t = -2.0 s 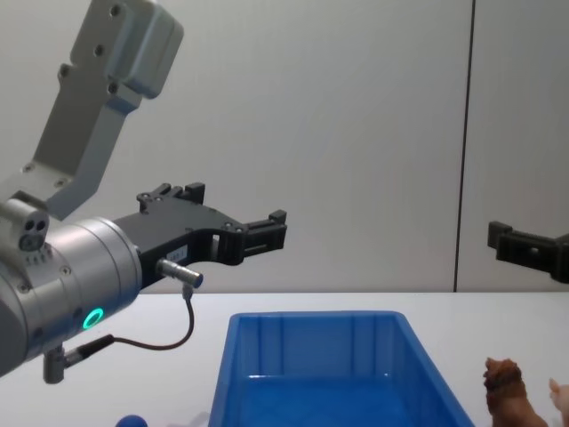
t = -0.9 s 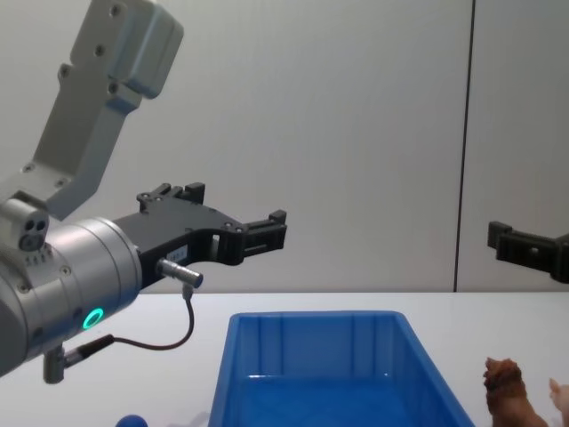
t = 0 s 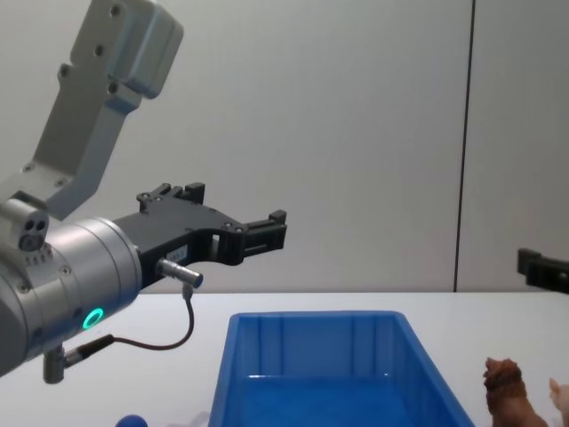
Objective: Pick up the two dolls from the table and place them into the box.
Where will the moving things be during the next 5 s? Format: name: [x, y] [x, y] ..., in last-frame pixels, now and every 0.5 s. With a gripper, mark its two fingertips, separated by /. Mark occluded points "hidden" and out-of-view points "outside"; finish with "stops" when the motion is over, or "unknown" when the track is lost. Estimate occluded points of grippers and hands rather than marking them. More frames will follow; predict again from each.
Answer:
pink pig figurine: [565, 404] [565, 404] [565, 404] [565, 404] [560, 372] [555, 340] [503, 344] [418, 372] [325, 422] hidden hidden
right gripper: [525, 260]/[567, 245] [556, 310]/[567, 292] [567, 370]/[567, 349] [562, 417]/[567, 396] [560, 388]/[567, 373] [559, 359]/[567, 349] [506, 341]/[526, 332] [418, 329]/[454, 318] [340, 323]/[396, 308] [345, 320]/[420, 300] [403, 302]/[482, 283]

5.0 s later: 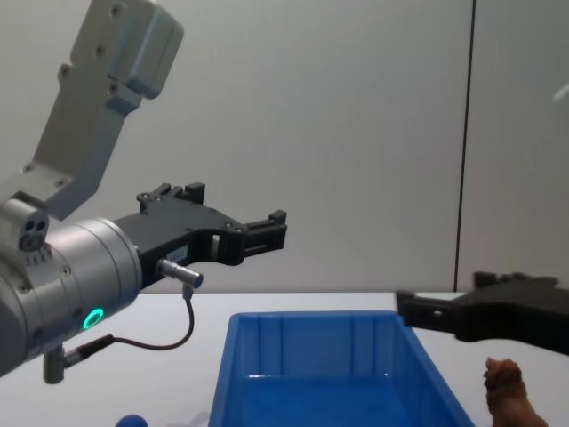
brown lion figurine: [512, 403] [512, 403] [512, 403] [512, 403] [512, 402] [503, 372] [476, 300] [405, 319] [366, 386] [379, 387] [379, 387]
right gripper: [403, 302]/[482, 283] [470, 323]/[552, 302] [492, 366]/[567, 342] [490, 415]/[564, 396] [509, 425]/[554, 425] [509, 399]/[549, 395] [475, 330]/[517, 319] [405, 304]/[447, 292] [355, 305]/[404, 290] [370, 301]/[442, 280] [420, 291]/[500, 271]

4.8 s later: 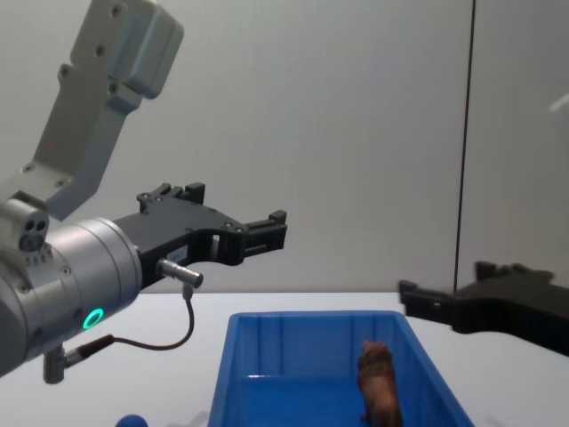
blue rounded toy: [132, 424] [132, 424] [132, 424] [132, 424] [132, 424] hidden [132, 424] [127, 423] [160, 390] [220, 338] [280, 286]
left gripper: [196, 191]/[279, 220] [193, 194]/[276, 223] [170, 218]/[252, 243] [121, 275]/[207, 294] [89, 328]/[175, 344] [85, 372]/[170, 389] [96, 406]/[164, 418] [106, 420]/[151, 425] [145, 382]/[181, 389] [204, 318]/[240, 326] [264, 254]/[299, 264]
right gripper: [405, 292]/[484, 271] [443, 289]/[526, 270] [464, 286]/[549, 269] [467, 286]/[552, 269] stops

